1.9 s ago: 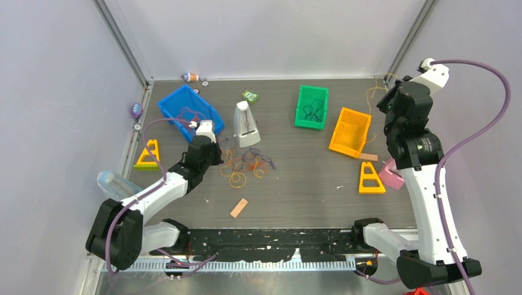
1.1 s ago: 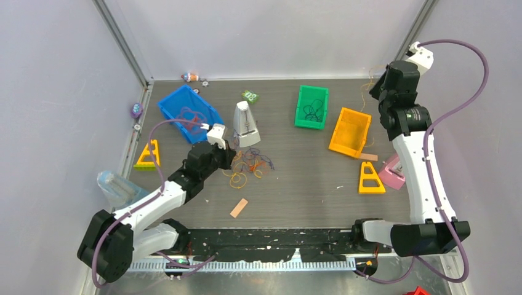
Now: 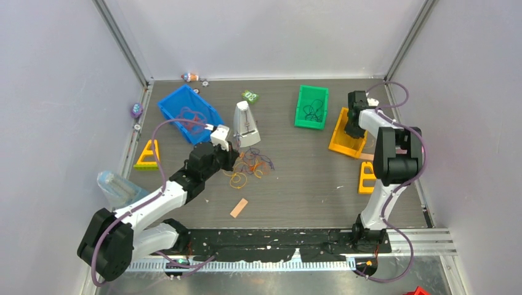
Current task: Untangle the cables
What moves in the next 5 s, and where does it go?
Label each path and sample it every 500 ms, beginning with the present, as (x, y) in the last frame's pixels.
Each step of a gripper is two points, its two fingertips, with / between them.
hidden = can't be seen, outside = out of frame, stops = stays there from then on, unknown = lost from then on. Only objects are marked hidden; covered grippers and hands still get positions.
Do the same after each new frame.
yellow cable: (240, 173) (240, 173) (240, 173) (241, 174) (242, 174) (241, 175) (239, 167) (242, 150) (224, 142) (221, 142) (214, 133)
orange cable: (253, 165) (253, 165) (253, 165) (253, 165) (251, 166) (247, 166) (258, 163) (290, 155) (290, 157) (277, 161) (279, 166)
dark purple cable: (254, 158) (254, 158) (254, 158) (258, 158) (256, 156) (251, 156) (263, 154) (296, 143) (299, 141) (292, 142) (284, 162)
purple cable: (248, 161) (248, 161) (248, 161) (254, 161) (254, 161) (252, 162) (264, 160) (297, 148) (299, 147) (291, 151) (283, 164)
robot's left gripper: (239, 153)/(239, 153) (242, 154)/(242, 154) (242, 154)/(242, 154) (251, 154)/(262, 163) (222, 161)/(238, 164) (231, 171)/(235, 171) (226, 155)/(226, 155) (197, 133)/(197, 133) (158, 112)/(159, 112) (191, 110)/(191, 110) (190, 104)/(190, 104)
robot's right gripper: (353, 137)/(354, 137) (345, 119)/(363, 126) (281, 152)/(300, 147) (271, 169)/(287, 160) (264, 164)/(278, 154) (244, 173)/(253, 163) (262, 161)/(262, 161) (314, 148)/(315, 148) (320, 148)/(321, 148) (287, 157)/(292, 155) (254, 157)/(267, 142)

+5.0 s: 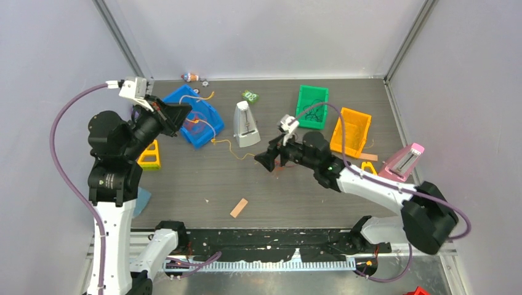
yellow cable: (214, 134) (209, 129) (221, 132) (229, 138) (232, 156) (232, 158) (251, 165) (260, 171) (276, 164) (302, 169) (312, 177)
orange cable: (279, 165) (271, 169) (253, 155) (255, 170) (254, 175) (250, 179) (250, 181) (254, 181) stops
dark purple cable: (285, 161) (276, 168) (287, 162) (277, 170) (276, 171) (276, 172) (276, 172) (276, 172) (280, 167) (290, 159) (288, 160)
purple cable: (283, 164) (274, 170) (274, 173) (257, 177) (259, 179) stops
robot's left gripper: (190, 104)/(191, 105) (182, 98)/(183, 98) (209, 120)/(209, 120) (226, 126)/(227, 126) (239, 137)/(240, 137) (242, 136)/(243, 136) (243, 136)/(243, 136) (242, 136)/(246, 138) (234, 150)/(247, 154) (242, 164)/(256, 168) (245, 160)/(258, 165)
robot's right gripper: (255, 157)/(268, 143) (248, 163)/(249, 162) (242, 127)/(242, 127) (243, 135)/(244, 134) (246, 152)/(247, 151) (237, 156)/(239, 154) (237, 156)/(241, 151) (240, 151)/(240, 151) (286, 125)/(287, 125) (319, 149)/(342, 156) (293, 171)/(315, 166)

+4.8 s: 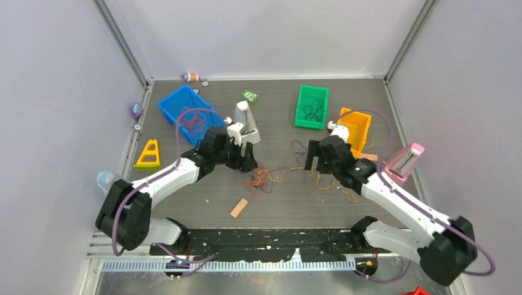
yellow cable: (312, 177) (313, 179) (314, 179) (314, 177) (317, 174) (326, 174) (332, 173) (330, 170) (331, 170) (330, 167) (326, 160)
orange cable: (256, 178) (256, 178) (256, 178) (258, 179) (268, 178) (283, 176) (295, 174) (295, 174) (295, 176) (267, 172) (240, 168)
dark purple cable: (290, 159) (287, 162) (285, 163) (286, 162) (290, 159) (298, 156) (304, 153) (303, 152) (305, 152) (289, 154) (273, 155)
purple cable: (262, 181) (262, 181) (262, 181) (260, 181) (263, 179) (279, 176) (289, 173) (286, 173) (286, 172) (258, 172) (231, 173)
robot's left gripper: (244, 159)/(257, 165) (247, 161)/(259, 167) (247, 163)/(260, 169) (252, 166)/(262, 170) (259, 170)/(259, 170) (247, 166)/(247, 166) (262, 163)/(276, 175) (276, 157)/(290, 168) (289, 168)/(292, 170) (244, 164)/(244, 164) (230, 160)/(230, 160)
robot's right gripper: (307, 162)/(330, 163) (286, 170)/(306, 163) (293, 170)/(293, 169) (294, 164)/(295, 163) (322, 153)/(323, 153) (343, 151)/(344, 151) (329, 146)/(330, 146) (325, 145)/(325, 145) (327, 145)/(328, 145) (356, 142)/(357, 142) (321, 136)/(322, 136)

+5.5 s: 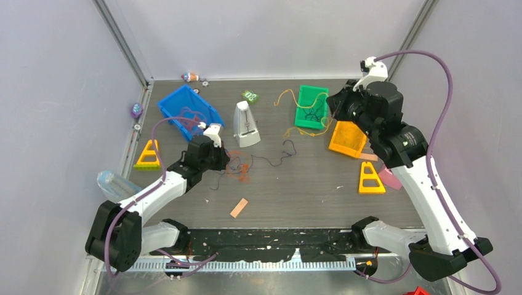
yellow cable: (304, 116) (316, 162) (320, 174) (320, 174) (320, 174) (320, 174) (322, 167) (325, 157) (328, 147) (348, 134) (349, 136)
robot's right gripper: (328, 100)/(329, 100) (326, 159)/(326, 159) (319, 162)/(342, 165) (319, 165)/(341, 170) (317, 165)/(338, 172) (309, 168)/(329, 173) (305, 176)/(327, 176) (314, 176)/(319, 176) (321, 155)/(322, 155) (347, 124)/(347, 124) (344, 131)/(345, 132)

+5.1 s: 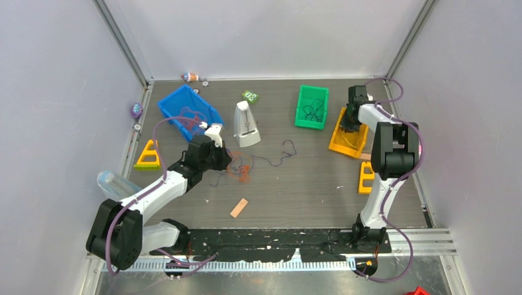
orange cable: (239, 168) (239, 168) (239, 168) (239, 168) (239, 168) (235, 168) (230, 169) (226, 172) stops
dark purple cable: (274, 155) (274, 155) (274, 155) (274, 155) (272, 156) (302, 157) (342, 158) (351, 153) (330, 116) (319, 80) (315, 92)
purple cable: (232, 170) (232, 170) (232, 170) (232, 170) (232, 170) (224, 172) (215, 174) (210, 174) stops
robot's left gripper: (230, 158)/(231, 158) (230, 158)/(231, 158) (231, 159)/(232, 159) (232, 159)/(232, 159) (232, 159)/(232, 159) (225, 157)/(226, 157) (215, 157)/(216, 157) (216, 157)/(228, 157) (218, 156)/(233, 157) stops
robot's right gripper: (344, 130)/(345, 131) (345, 115)/(356, 120) (326, 140)/(339, 144) (286, 150)/(308, 148) (286, 155)/(287, 154) (323, 136)/(324, 136) (383, 133)/(384, 134) (351, 128)/(351, 128) (352, 72)/(353, 72) (331, 37)/(331, 37) (324, 41)/(325, 41)

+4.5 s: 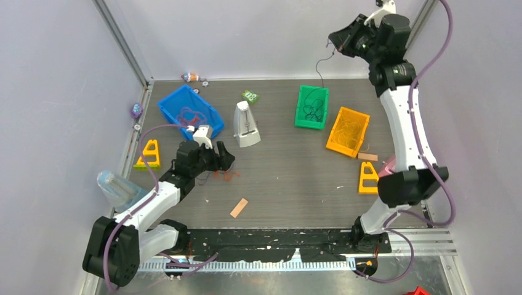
orange cable: (226, 173) (226, 173) (226, 173) (226, 173) (226, 173) (226, 173) (238, 169) (250, 172) (248, 170) (232, 139) (235, 125)
dark purple cable: (319, 80) (315, 92) (312, 103) (312, 108) (312, 108) hidden (312, 107) stops
purple cable: (210, 174) (210, 174) (210, 174) (210, 174) (210, 174) (211, 174) (227, 170) (241, 167) (239, 170) (237, 171) (238, 162)
robot's left gripper: (219, 156)/(234, 157) (219, 155)/(234, 157) (219, 156)/(234, 158) (219, 156)/(234, 158) (218, 156)/(234, 157) (213, 157)/(231, 157) (236, 158)/(236, 159) (256, 166)/(256, 167) (255, 166)/(255, 166) (236, 120)/(236, 120) (229, 96)/(230, 97)
robot's right gripper: (330, 36)/(331, 37) (324, 41)/(325, 42) (317, 82)/(318, 82) (309, 110)/(310, 110) (311, 109)/(317, 110) (297, 111)/(319, 109) (274, 156)/(291, 149) (263, 160)/(275, 148) (258, 169)/(266, 152) (263, 165)/(275, 149) (263, 166)/(275, 148)

